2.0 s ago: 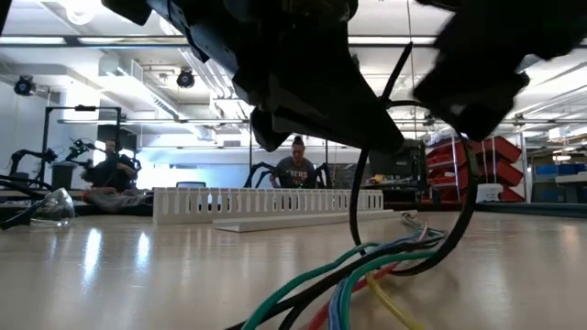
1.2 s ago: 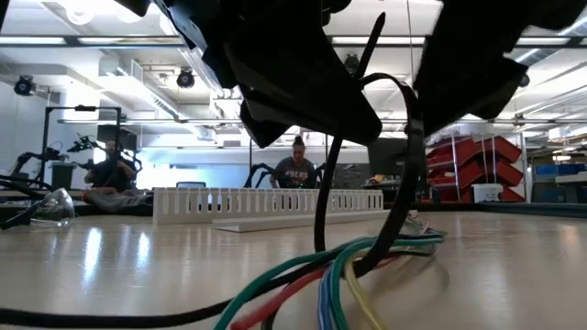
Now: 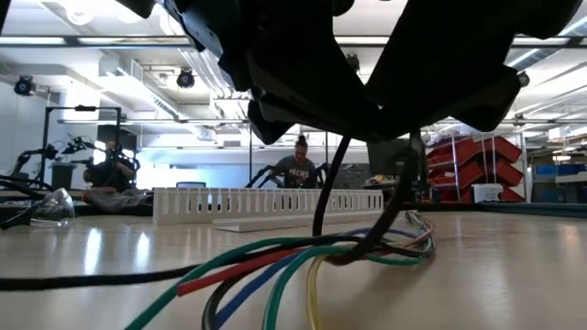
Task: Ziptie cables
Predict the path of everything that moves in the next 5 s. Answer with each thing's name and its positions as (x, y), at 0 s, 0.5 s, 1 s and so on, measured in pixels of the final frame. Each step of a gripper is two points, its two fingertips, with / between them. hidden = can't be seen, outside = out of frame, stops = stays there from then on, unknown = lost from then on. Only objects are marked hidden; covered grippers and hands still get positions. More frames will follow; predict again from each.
black zip tie: (367, 171) (370, 167) (378, 150) (380, 140) (378, 136) (376, 134) (381, 139) (395, 147) (396, 148) (393, 153) (381, 157)
bundle of coloured cables: (293, 260) (297, 260) (298, 251) (298, 249) (298, 251) (299, 253) (303, 258) (303, 257) (303, 258) (303, 265) (303, 268)
left gripper: (382, 134)/(376, 126) (352, 123)/(349, 115) (355, 103)/(360, 79) (372, 83)/(381, 54) (393, 67)/(402, 39) (407, 58)/(416, 31) (397, 80)/(402, 48) (396, 88)/(400, 58) (407, 68)/(406, 45) (398, 79)/(399, 66) (394, 86)/(396, 76)
right gripper: (383, 130)/(371, 95) (379, 133)/(374, 120) (386, 136)/(382, 127) (392, 138)/(387, 129) (394, 139)/(389, 130) (396, 141)/(391, 133) (401, 149)/(395, 140) (402, 151)/(397, 142) (405, 152)/(399, 143) (408, 154)/(403, 145) (394, 133)/(388, 124)

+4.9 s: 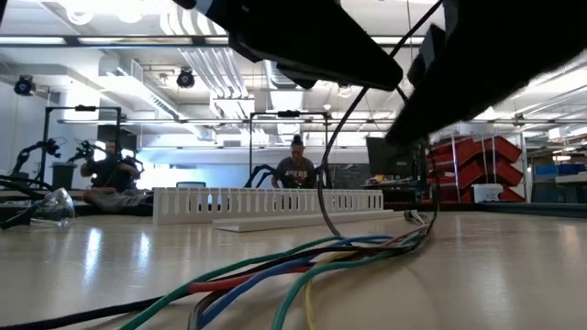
black zip tie: (382, 154) (380, 167) (380, 167) (387, 156) (386, 153) (388, 148) (389, 147) (389, 147) (387, 150) (378, 161) (380, 159)
bundle of coloured cables: (303, 268) (303, 269) (303, 269) (301, 261) (299, 262) (300, 257) (301, 254) (301, 255) (300, 257) (298, 268) (299, 267)
left gripper: (396, 82)/(398, 72) (384, 100)/(387, 89) (386, 97)/(390, 86) (388, 93)/(391, 83) (387, 98)/(390, 88) (391, 92)/(395, 81) (393, 91)/(397, 80) (393, 93)/(397, 82) (391, 95)/(395, 84) (382, 105)/(386, 95) (385, 103)/(388, 93)
right gripper: (394, 147)/(389, 138) (393, 76)/(385, 69) (394, 73)/(387, 66) (419, 39)/(412, 33) (460, 6)/(453, 5) (459, 44)/(458, 10) (417, 76)/(409, 45) (403, 74)/(395, 58) (401, 64)/(393, 56) (409, 60)/(402, 51) (401, 68)/(393, 58)

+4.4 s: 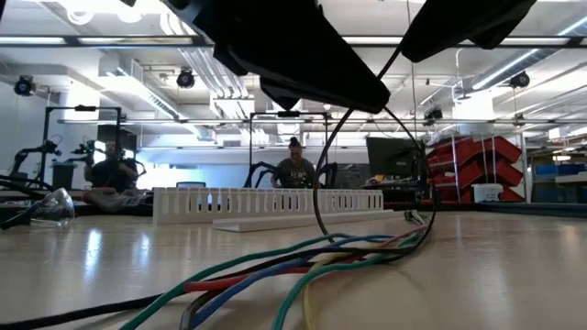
black zip tie: (378, 161) (380, 159) (382, 158) (383, 156) (388, 150) (393, 144) (396, 139) (391, 128) (350, 172) (358, 164) (363, 160)
bundle of coloured cables: (298, 268) (299, 267) (300, 266) (301, 266) (301, 257) (301, 248) (301, 240) (295, 223) (275, 260) stops
left gripper: (382, 105)/(385, 95) (385, 104)/(388, 93) (388, 102)/(390, 92) (391, 100)/(393, 90) (393, 97)/(395, 86) (395, 93)/(398, 83) (394, 93)/(399, 82) (391, 95)/(394, 85) (351, 152)/(352, 144) stops
right gripper: (411, 59)/(404, 49) (403, 67)/(395, 57) (395, 75)/(386, 64) (387, 82)/(378, 72) (399, 71)/(390, 61) (410, 60)/(402, 51) (427, 45)/(419, 38) (451, 0)/(444, 0) outside (393, 20)/(387, 11) (366, 70)/(355, 48)

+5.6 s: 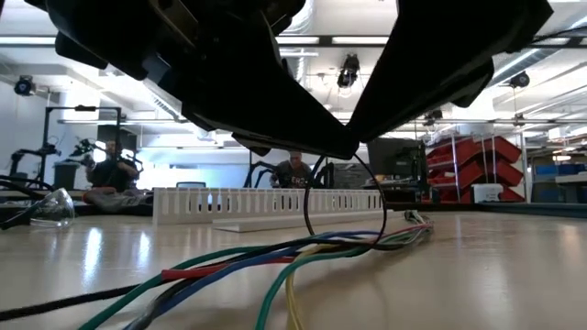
black zip tie: (363, 159) (363, 158) (363, 157) (363, 156) (362, 127) (374, 75) (358, 114) (341, 179) (373, 195) (417, 199) (417, 199)
bundle of coloured cables: (271, 260) (271, 259) (271, 259) (271, 258) (263, 226) (249, 193) (251, 212) (250, 249) (249, 257) stops
left gripper: (352, 153)/(355, 143) (352, 151)/(355, 141) (351, 150)/(354, 140) (350, 148)/(353, 138) (348, 149)/(351, 140) (334, 168)/(338, 158) (327, 172)/(330, 162) (318, 184)/(316, 174) (322, 137)/(318, 112) (328, 75)/(324, 32) (328, 73)/(324, 34)
right gripper: (361, 138)/(351, 129) (357, 135)/(349, 125) (354, 132)/(345, 121) (350, 129)/(342, 118) (386, 61)/(378, 55) (433, 0)/(426, 0) outside outside outside (415, 105)/(398, 101) (402, 119)/(402, 73)

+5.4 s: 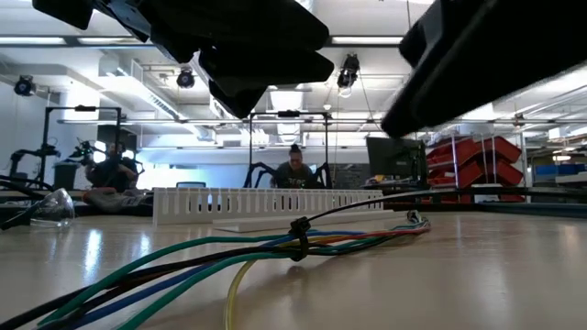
black zip tie: (417, 199) (415, 267) (415, 265) (419, 276) (421, 284) (417, 283) (415, 282) (415, 280) stops
bundle of coloured cables: (249, 257) (249, 258) (249, 258) (248, 260) (247, 262) (241, 260) (233, 256) (234, 256) (240, 258) stops
left gripper: (328, 72)/(325, 35) (342, 48)/(339, 4) (319, 201)/(317, 185) (313, 230)/(314, 216) (313, 239)/(318, 225) (321, 207)/(327, 195) (303, 242)/(307, 233) (296, 205)/(300, 195) (303, 131)/(308, 119) (311, 119)/(317, 106) (313, 115)/(319, 102)
right gripper: (393, 131)/(405, 51) (451, 286)/(435, 270) (457, 301)/(444, 282) (428, 287)/(416, 272) (405, 276)/(393, 264) (401, 276)/(389, 264) (396, 275)/(383, 262) (411, 225)/(400, 214) (441, 158)/(428, 149) (442, 184)/(423, 175) (432, 212)/(414, 209)

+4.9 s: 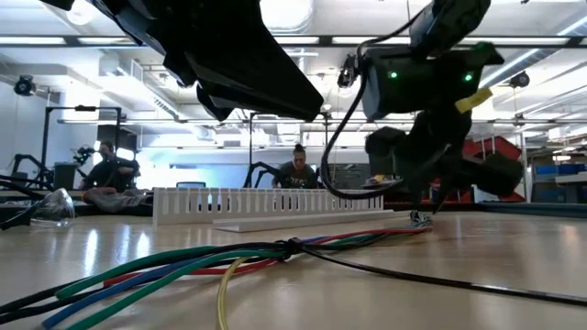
black zip tie: (418, 277) (418, 277) (415, 281) (417, 251) (329, 166) (293, 140) (284, 121) (249, 139) (207, 146) (238, 149) (256, 153)
bundle of coloured cables: (240, 258) (239, 258) (237, 257) (262, 226) (257, 148) (230, 111) (231, 95) (208, 103) (169, 101) (195, 95) (203, 93)
left gripper: (313, 115)/(319, 102) (314, 115)/(320, 101) (314, 114)/(320, 100) (317, 110)/(323, 96) (323, 101)/(330, 85) (326, 96)/(333, 79) (337, 67)/(342, 49) (205, 115)/(207, 107) (112, 18)/(114, 11) (111, 15)/(112, 8) (118, 15)/(118, 8)
right gripper: (435, 211)/(415, 207) (423, 216)/(412, 214) (392, 187)/(384, 182) (355, 102)/(348, 99) (307, 33)/(302, 29) outside outside outside outside outside (241, 11)/(235, 2)

